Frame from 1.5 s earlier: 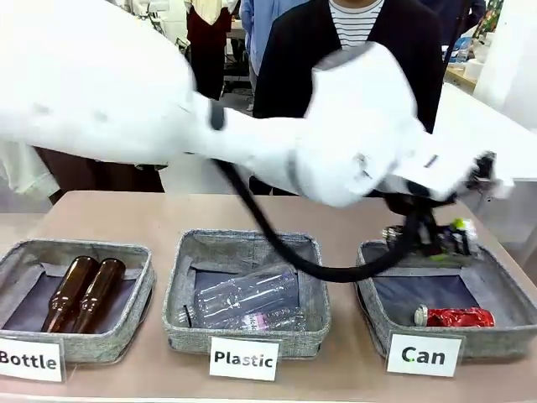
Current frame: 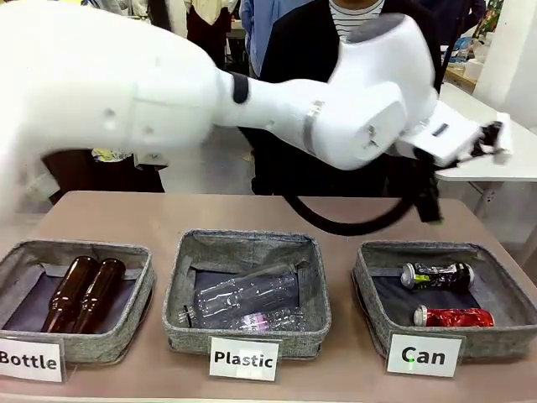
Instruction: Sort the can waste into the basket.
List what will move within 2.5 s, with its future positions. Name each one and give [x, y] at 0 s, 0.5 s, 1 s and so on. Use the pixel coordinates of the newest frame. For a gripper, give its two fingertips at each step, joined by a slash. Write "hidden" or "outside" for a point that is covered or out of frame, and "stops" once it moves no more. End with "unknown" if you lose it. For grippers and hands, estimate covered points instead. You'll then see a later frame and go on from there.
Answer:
robot's left gripper: [433, 220]/[431, 182] [338, 179]/[329, 151] [338, 179]/[329, 151] [324, 170]/[312, 147] [294, 172]/[291, 156] [175, 196]/[168, 201]
robot's right gripper: outside [487, 183]/[458, 177] [410, 206]/[389, 189] [440, 197]/[426, 171] [445, 192]/[433, 162] [443, 188]/[433, 157]

